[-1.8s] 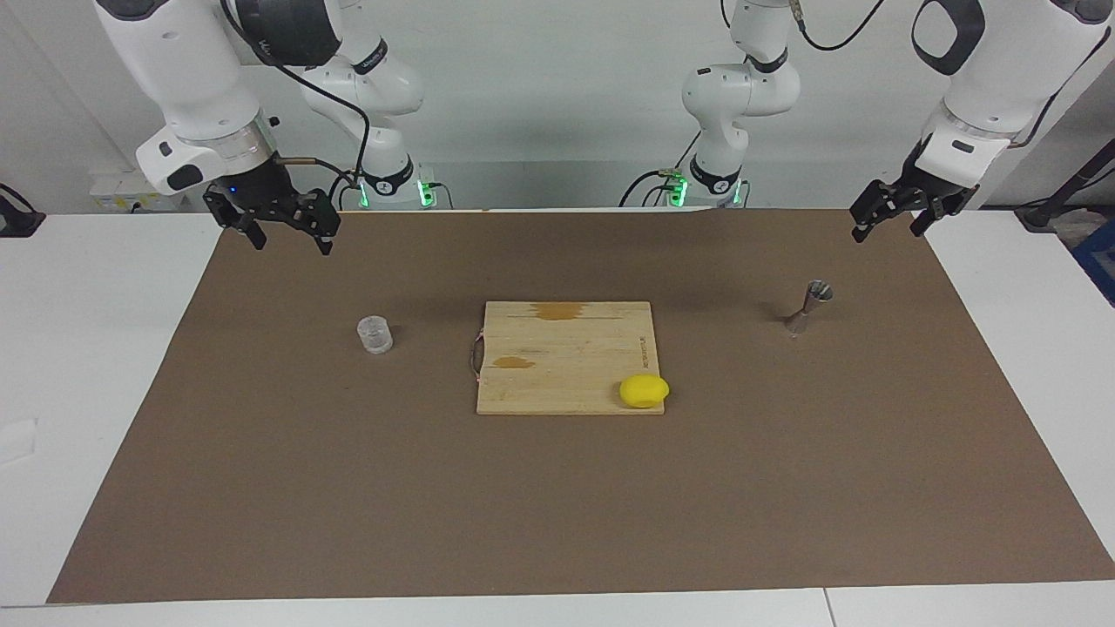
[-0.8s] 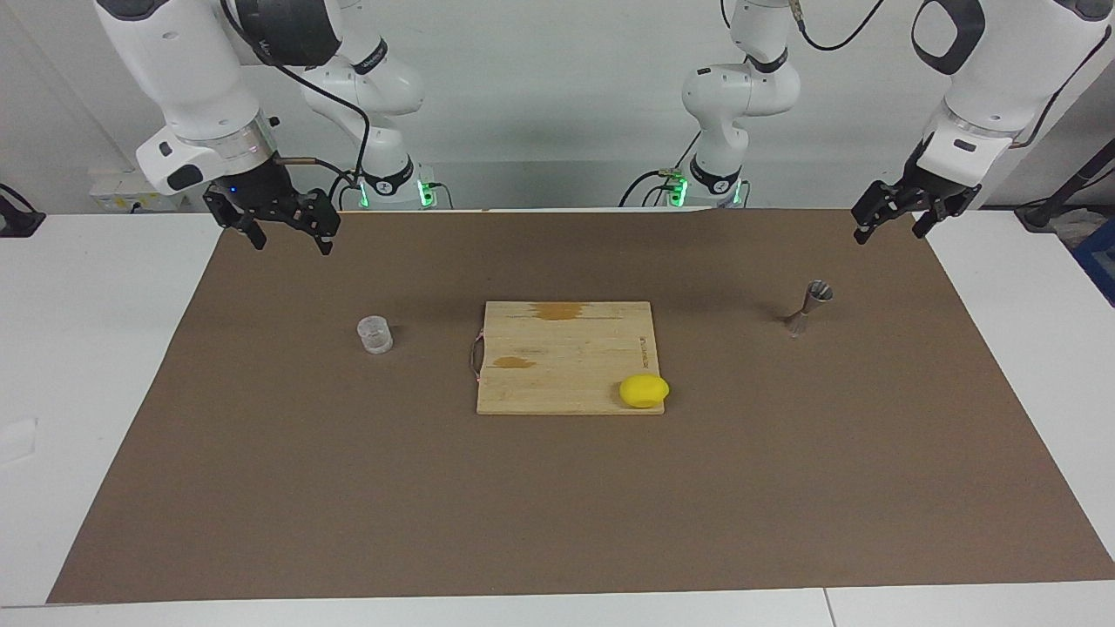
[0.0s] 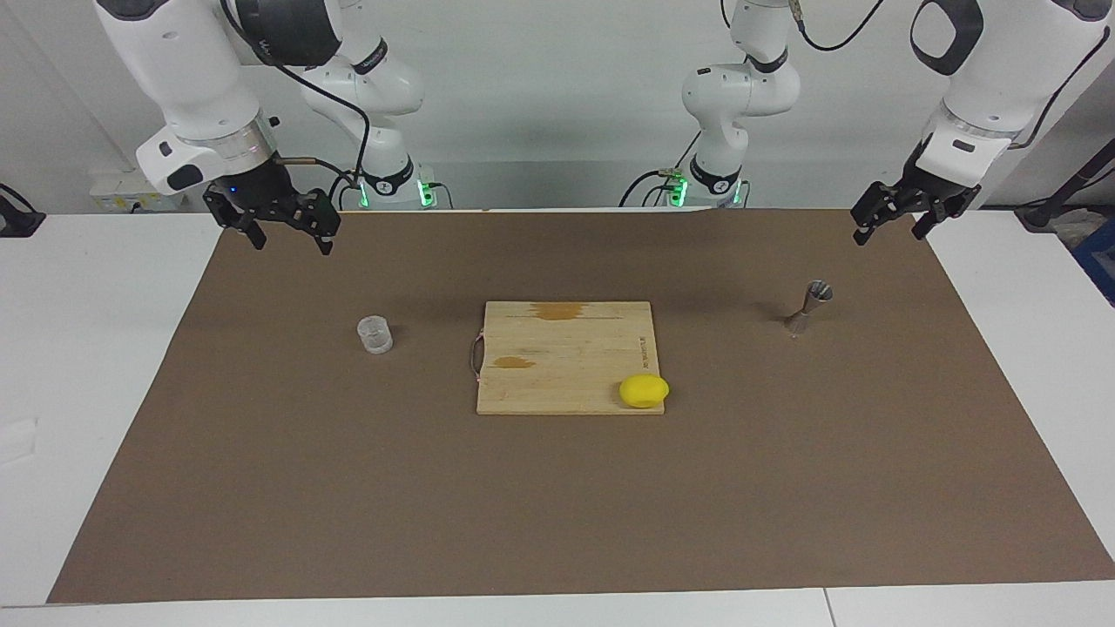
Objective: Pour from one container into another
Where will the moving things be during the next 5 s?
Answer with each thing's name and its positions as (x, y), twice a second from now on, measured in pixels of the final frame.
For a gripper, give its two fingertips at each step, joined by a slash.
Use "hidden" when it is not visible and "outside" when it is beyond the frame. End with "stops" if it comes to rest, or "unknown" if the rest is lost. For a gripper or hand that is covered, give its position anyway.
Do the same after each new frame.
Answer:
robot's left gripper: (859, 240)/(914, 234) (816, 240)/(873, 239) (810, 230)/(866, 230) (833, 222)/(884, 239) (848, 219)/(890, 253) (839, 217)/(872, 262) (858, 232)/(885, 279) (860, 267)/(886, 311) (833, 270)/(853, 311) (822, 268)/(841, 307) (812, 269)/(829, 309)

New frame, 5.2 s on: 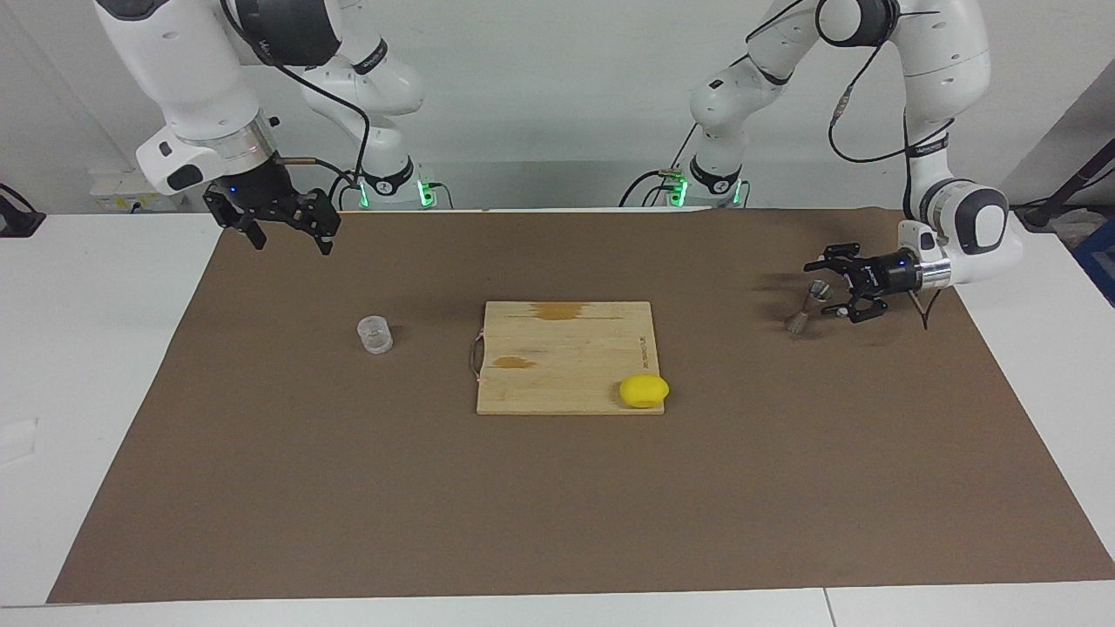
metal jigger: (808, 307) (808, 307) (808, 307) (802, 308) (785, 312) (735, 313) (607, 320) (536, 319) (516, 321) stops
robot's left gripper: (807, 271)/(824, 310) (806, 275)/(824, 314) (805, 284)/(816, 308) (808, 286)/(817, 307) (783, 288)/(792, 311) (703, 292)/(707, 317) (605, 300)/(609, 326) (516, 299)/(523, 323) (498, 300)/(506, 321) (501, 299)/(515, 329) (520, 299)/(540, 337)
robot's right gripper: (263, 244)/(325, 249) (264, 244)/(325, 250) (264, 244)/(325, 250) (264, 244)/(325, 250) (264, 244)/(325, 249) (264, 244)/(325, 250) (259, 244)/(320, 250) (248, 245)/(305, 255) (274, 245)/(311, 276) (318, 285)/(328, 326) (330, 319)/(329, 361)

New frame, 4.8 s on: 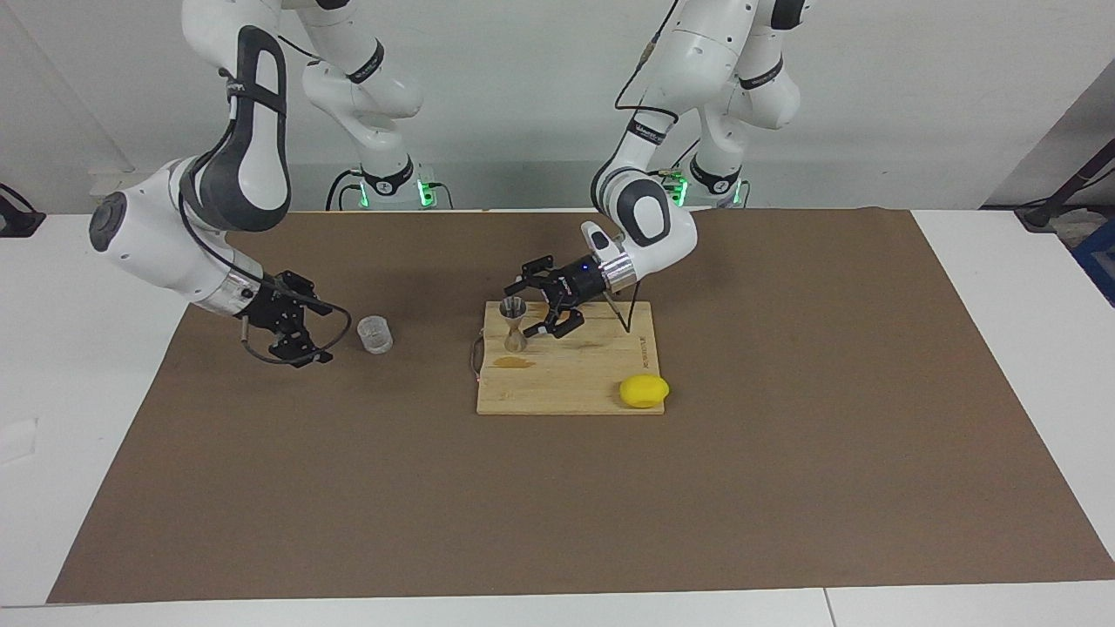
small clear plastic cup: (375, 334) (375, 334) (375, 334) (375, 334) (375, 336) (383, 337) (432, 336) (452, 333) (467, 326) (476, 316) (477, 310)
robot's left gripper: (508, 297)/(526, 335) (561, 290)/(581, 325) (661, 302)/(676, 335) (777, 299)/(793, 334) (840, 305)/(859, 345) (866, 272)/(896, 314) (887, 257)/(923, 295) (880, 263)/(930, 298) (874, 250)/(936, 275) (858, 245)/(912, 253) (857, 237)/(908, 231)
robot's right gripper: (327, 314)/(328, 357) (341, 323)/(338, 365) (357, 325)/(353, 365) (371, 323)/(370, 362) (376, 333)/(375, 354) (386, 330)/(387, 351) (431, 330)/(433, 351) (450, 326)/(454, 348) (460, 313)/(465, 335) (474, 304)/(482, 324) (472, 302)/(485, 320)

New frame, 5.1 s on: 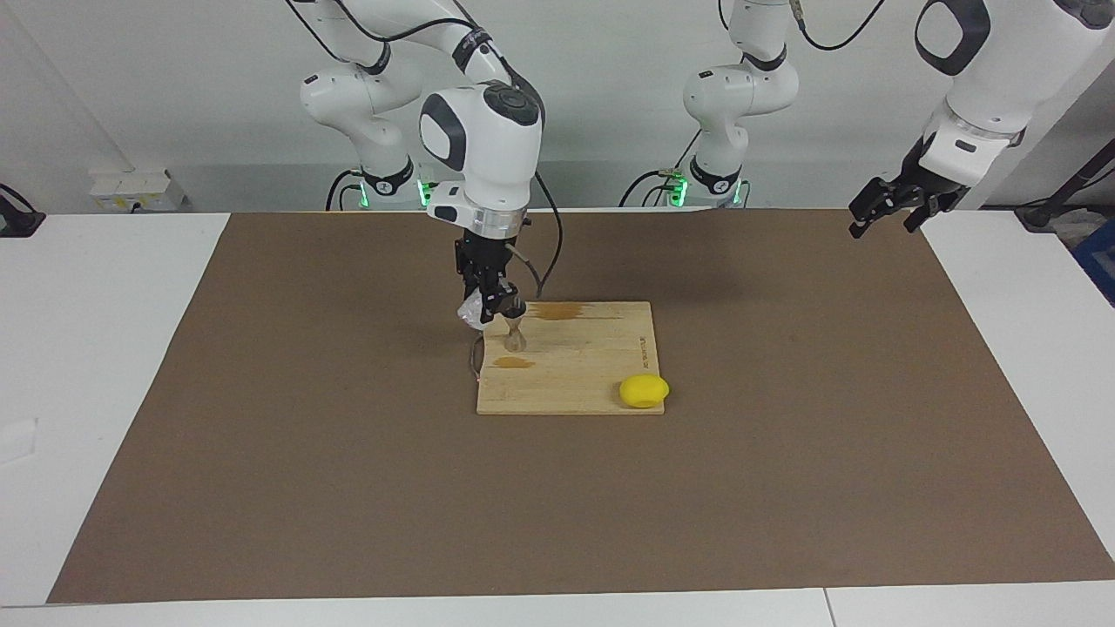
small clear plastic cup: (477, 308) (484, 305) (483, 303) (485, 302) (488, 304) (485, 307) (485, 305) (484, 306) (474, 311) (431, 322) (392, 330)
robot's right gripper: (471, 302)/(485, 320) (477, 301)/(494, 318) (474, 301)/(492, 317) (476, 300)/(495, 315) (483, 304)/(502, 317) (473, 307)/(494, 321) (475, 306)/(495, 319) (484, 301)/(502, 315) (470, 305)/(481, 323) (424, 316)/(426, 338) (382, 326)/(383, 347)

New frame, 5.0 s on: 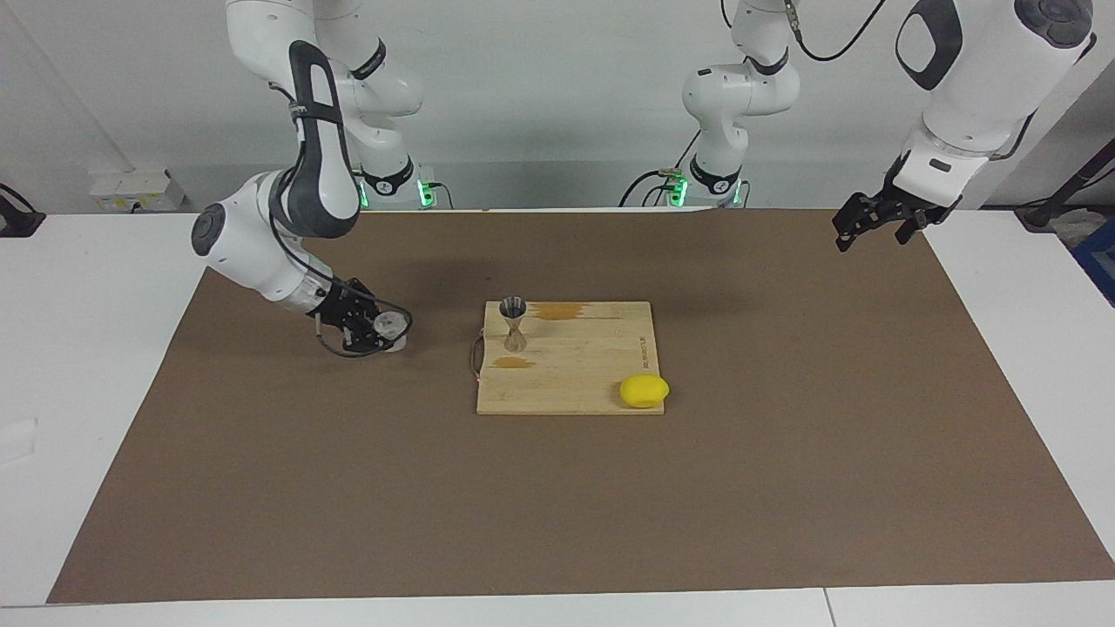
small clear plastic cup: (390, 331) (366, 336) stops
robot's right gripper: (379, 327)/(380, 347) (364, 329)/(365, 349) (359, 321)/(360, 354) (347, 302)/(357, 335) (346, 287)/(381, 307) (331, 281)/(378, 291) (267, 269)/(323, 279) (249, 260)/(309, 266) (250, 256)/(311, 261) (255, 249)/(316, 251) (254, 248)/(315, 252)

